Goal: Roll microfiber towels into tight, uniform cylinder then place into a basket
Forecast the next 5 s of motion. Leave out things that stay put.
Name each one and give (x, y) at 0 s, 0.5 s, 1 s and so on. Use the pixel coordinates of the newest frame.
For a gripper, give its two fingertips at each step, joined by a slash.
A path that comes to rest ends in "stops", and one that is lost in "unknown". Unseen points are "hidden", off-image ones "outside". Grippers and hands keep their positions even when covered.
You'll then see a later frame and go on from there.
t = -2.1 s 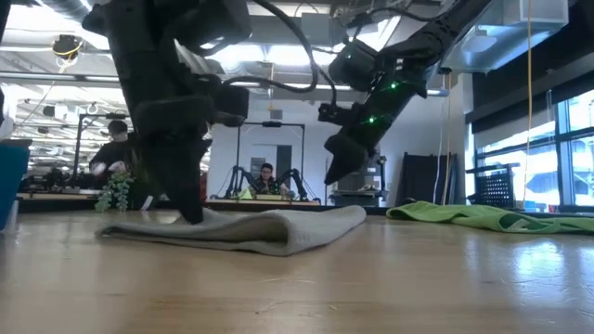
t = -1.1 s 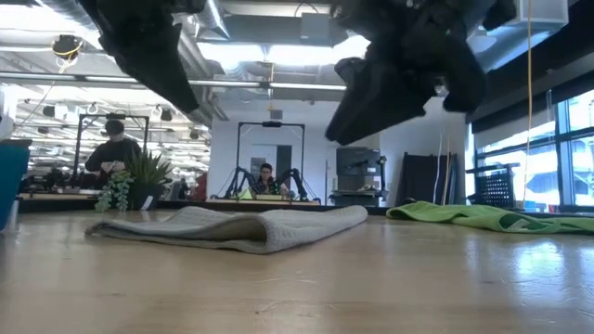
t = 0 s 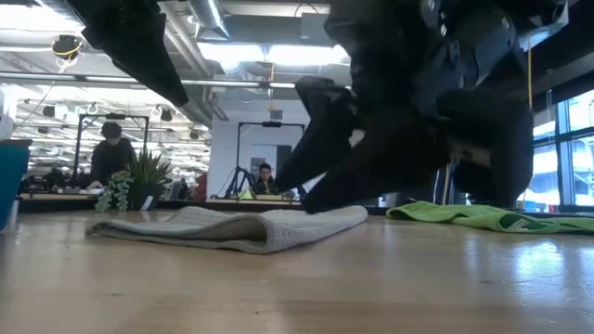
grey microfiber towel: (239, 227) (239, 227) (236, 226) (241, 227) (247, 227) (252, 227) (282, 198) (298, 193) (309, 196) (317, 201) (323, 208)
robot's right gripper: (306, 208)/(280, 187) (291, 250)/(270, 226) (274, 240)/(273, 238) (262, 227)/(262, 226) (297, 236)/(296, 236) (314, 234)/(313, 233) (317, 163)/(317, 163) (315, 156)/(315, 156) (324, 162)/(324, 162) (340, 172)/(341, 172) (344, 176)/(346, 174)

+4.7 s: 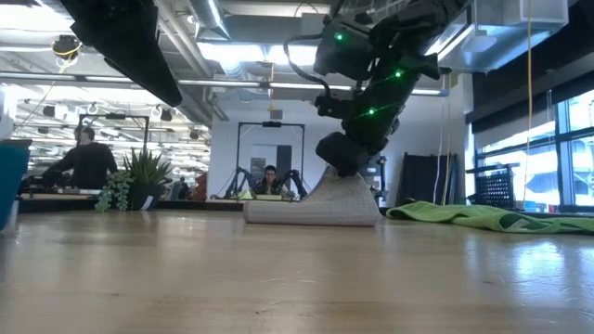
grey microfiber towel: (319, 202) (326, 210) (329, 214) (329, 214) (329, 214) (331, 215) (322, 219) (310, 224) (302, 223) (295, 223) (294, 223)
robot's left gripper: (178, 104)/(178, 101) (178, 104)/(178, 101) (194, 105)/(198, 103) (228, 104)/(232, 104) (288, 157)/(292, 159) (286, 213)/(290, 217) (260, 229)/(261, 234) (247, 228)/(246, 235) (256, 124)/(256, 124) (228, 94)/(220, 88) (230, 92)/(222, 85)
robot's right gripper: (343, 173)/(343, 173) (343, 181)/(348, 177) (349, 172)/(357, 166) (395, 133)/(396, 128) (418, 159)/(413, 154) (427, 158)/(419, 154) (430, 158)/(423, 155) (439, 155)/(430, 153) (437, 154)/(429, 152) (429, 147)/(421, 147) (410, 133)/(404, 135)

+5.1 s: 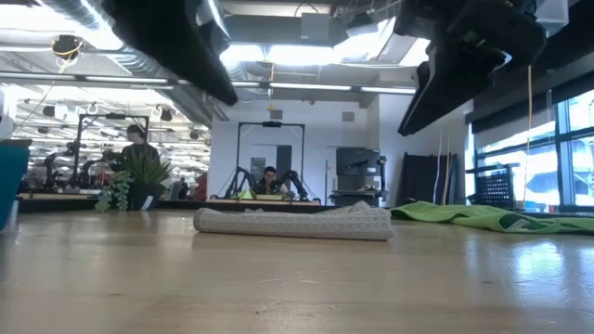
robot's left gripper: (233, 99)/(226, 93) (232, 116)/(227, 113) (225, 129)/(217, 128) (184, 148)/(168, 151) (202, 168)/(190, 174) (224, 159)/(215, 164) (225, 199)/(217, 209) (225, 209)/(217, 219) (219, 233)/(214, 242) (222, 210)/(222, 210) (231, 203)/(231, 203)
robot's right gripper: (407, 131)/(401, 133) (406, 129)/(399, 131) (396, 117)/(388, 121) (400, 151)/(379, 149) (376, 226)/(359, 212) (371, 241)/(357, 227) (366, 236)/(364, 235) stops

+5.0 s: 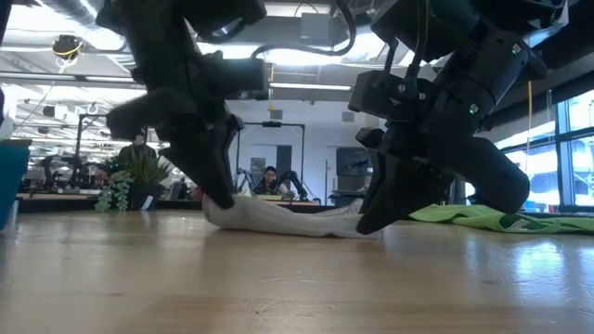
grey microfiber towel: (292, 219) (297, 217) (302, 216) (309, 215) (318, 216) (326, 216) (328, 217) (328, 219) (327, 219) (324, 216) (321, 213)
robot's left gripper: (231, 203)/(231, 203) (226, 206)/(226, 206) (259, 188)/(259, 188) (270, 198)/(270, 198) (278, 194)/(278, 194) (287, 190)/(287, 190) (293, 191)/(293, 191) (283, 206)/(283, 206) (278, 223)/(278, 223) (270, 229)/(270, 229) (263, 233)/(263, 233)
robot's right gripper: (366, 238)/(365, 236) (366, 237)/(365, 236) (366, 238)/(365, 236) (366, 238)/(365, 236) (366, 238)/(364, 236) (366, 237)/(364, 236) (365, 237)/(364, 236) (362, 235)/(361, 234) (356, 225)/(354, 223) (360, 193)/(360, 192) (365, 195)/(365, 194)

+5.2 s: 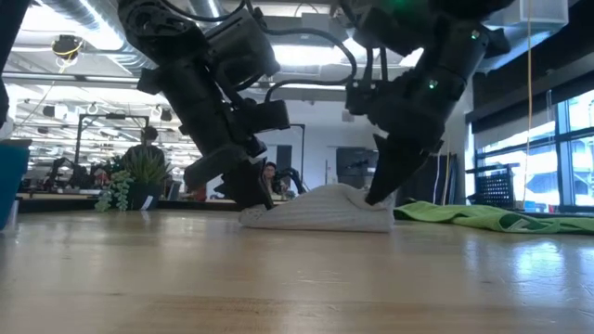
grey microfiber towel: (320, 212) (316, 213) (312, 214) (306, 214) (294, 213) (288, 218) (284, 218) (282, 218) (277, 218) stops
robot's left gripper: (261, 234)/(261, 234) (258, 223)/(258, 223) (254, 222)/(254, 222) (237, 234)/(237, 234) (227, 238)/(227, 238) (230, 233)/(230, 233) (221, 206)/(221, 206) (217, 216)/(217, 216) (217, 214)/(217, 217) (215, 198)/(214, 204) (235, 188)/(234, 192)
robot's right gripper: (372, 203)/(372, 203) (369, 206)/(369, 206) (368, 213)/(368, 213) (360, 194)/(360, 194) (348, 205)/(348, 205) (349, 230)/(349, 230) (350, 234)/(351, 234) (350, 234)/(351, 234) (337, 227)/(338, 228) stops

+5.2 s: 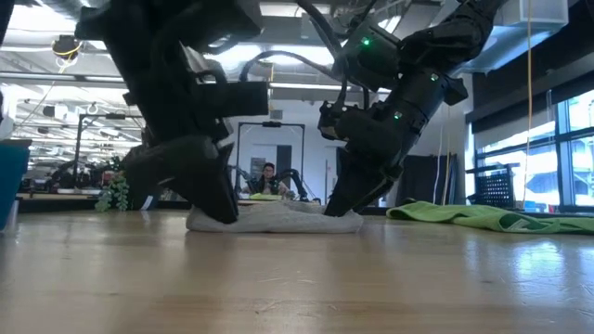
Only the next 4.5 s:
robot's left gripper: (233, 221)/(232, 227) (227, 231)/(225, 239) (226, 233)/(224, 240) (227, 233)/(226, 240) (227, 233)/(225, 240) (241, 184)/(241, 188) (236, 176)/(234, 180) (219, 189)/(214, 194) (218, 221)/(213, 230) (210, 227)/(210, 227)
robot's right gripper: (332, 224)/(337, 226) (348, 197)/(352, 194) (377, 190)/(365, 177) (342, 234)/(334, 214) (343, 244)/(342, 241) (346, 249)/(345, 248) (354, 245)/(353, 244) stops

